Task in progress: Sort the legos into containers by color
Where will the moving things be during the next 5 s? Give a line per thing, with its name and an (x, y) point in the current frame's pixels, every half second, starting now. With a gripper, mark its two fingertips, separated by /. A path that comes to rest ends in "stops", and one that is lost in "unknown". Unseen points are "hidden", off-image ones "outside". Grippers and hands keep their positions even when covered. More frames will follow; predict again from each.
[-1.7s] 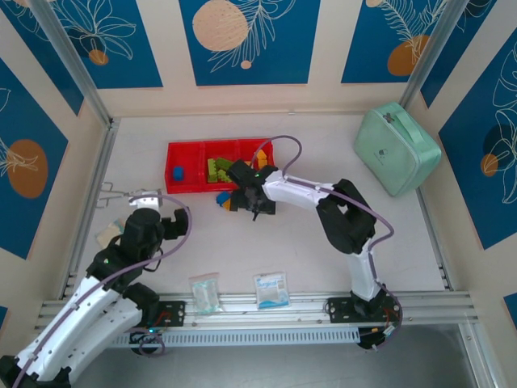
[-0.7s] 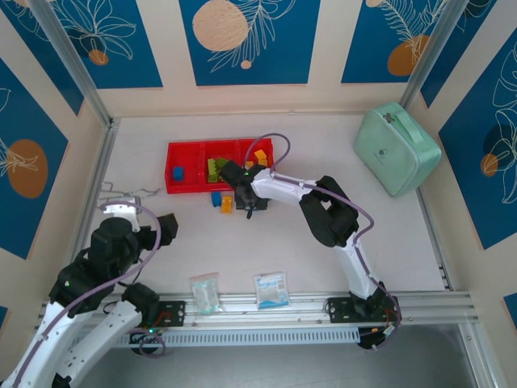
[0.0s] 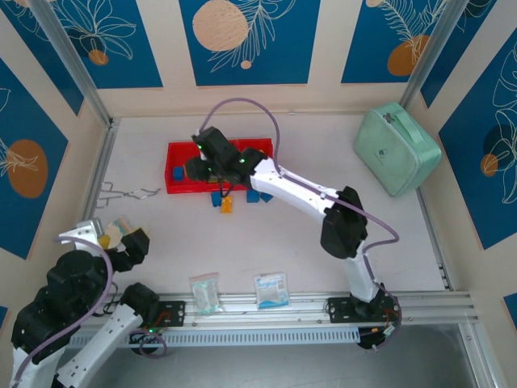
robot's left gripper: (110, 235)/(141, 227) (92, 246)/(124, 236) (118, 236)/(149, 228) (130, 230)/(161, 223) (149, 227)/(179, 227) (151, 227)/(181, 228) (151, 227)/(181, 228) (151, 226)/(181, 227) (149, 226)/(179, 227) (138, 226)/(169, 226) (137, 226)/(167, 226)
robot's right gripper: (194, 169)/(205, 166) (182, 163)/(195, 161) (186, 155)/(209, 151) (262, 201)/(288, 193) (263, 200)/(283, 192) (260, 196)/(275, 189) (259, 197)/(272, 191) (263, 201)/(275, 196) (264, 204)/(271, 200) (224, 168)/(230, 166) (178, 155)/(184, 154)

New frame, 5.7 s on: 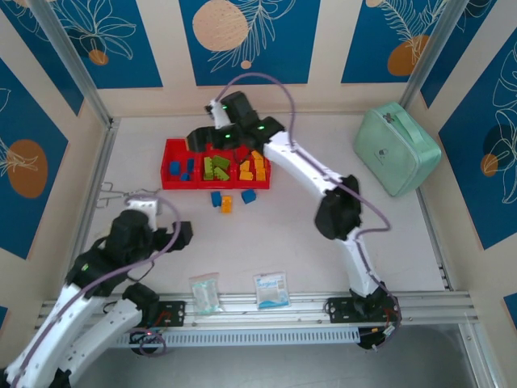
blue lego brick: (216, 199) (216, 199) (216, 199) (213, 201) (205, 198) (196, 185) (187, 171) (183, 166) stops
robot's left gripper: (158, 225)/(187, 224) (193, 216)/(221, 215) (204, 200)/(221, 197) (206, 195)/(219, 193) (200, 200)/(208, 198) (175, 168)/(184, 166) (170, 153)/(181, 151) (169, 171)/(193, 168) (204, 213)/(232, 214) (216, 206)/(231, 205) (219, 205)/(225, 204)
robot's right gripper: (191, 144)/(213, 141) (281, 173)/(305, 175) (285, 181)/(309, 183) (282, 186)/(305, 187) (277, 191)/(300, 191) (280, 188)/(303, 187) (295, 194)/(320, 192) (295, 197)/(321, 196) (289, 202)/(315, 199) (290, 206)/(316, 204) (291, 207)/(317, 205)

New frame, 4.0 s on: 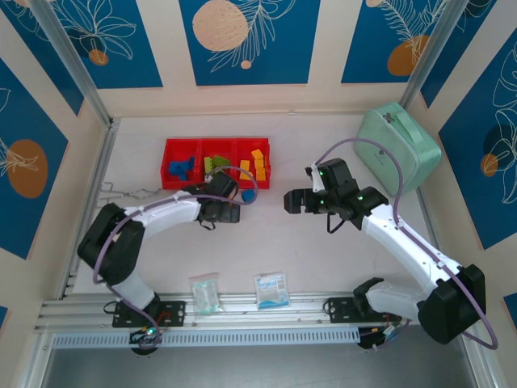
robot's left gripper: (204, 212)/(232, 214) (216, 206)/(232, 205) (219, 205)/(225, 204) (221, 170)/(229, 170) (247, 153)/(254, 153) (228, 157)/(256, 159) (227, 212)/(251, 218) (226, 208)/(251, 214) (233, 201)/(253, 208) (250, 179)/(266, 184) (246, 185)/(264, 192)
robot's right gripper: (289, 202)/(315, 199) (290, 206)/(316, 204) (291, 207)/(316, 205) (293, 207)/(318, 207) (306, 209)/(332, 209) (306, 212)/(331, 212) (300, 212)/(324, 212) (301, 213)/(325, 212) (304, 215)/(328, 215) stops

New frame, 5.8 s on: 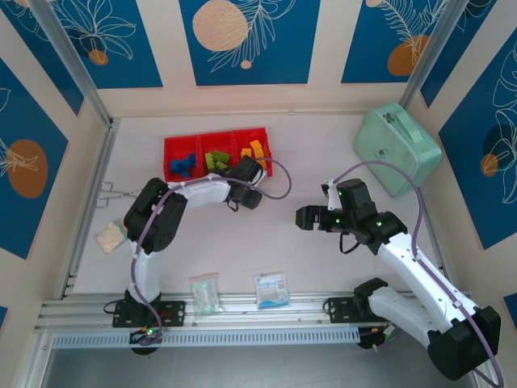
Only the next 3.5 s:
robot's left gripper: (247, 196)/(255, 200) (217, 154)/(227, 156) (186, 151)/(194, 150) (169, 155)/(192, 150) (150, 167)/(179, 162) (132, 204)/(162, 197) (146, 189)/(174, 187) (155, 184)/(182, 186)
robot's right gripper: (299, 217)/(324, 217) (299, 213)/(323, 214) (308, 217)/(333, 218) (313, 222)/(342, 225) (310, 204)/(339, 206) (332, 201)/(361, 202) (333, 191)/(361, 191) (324, 187)/(349, 184)

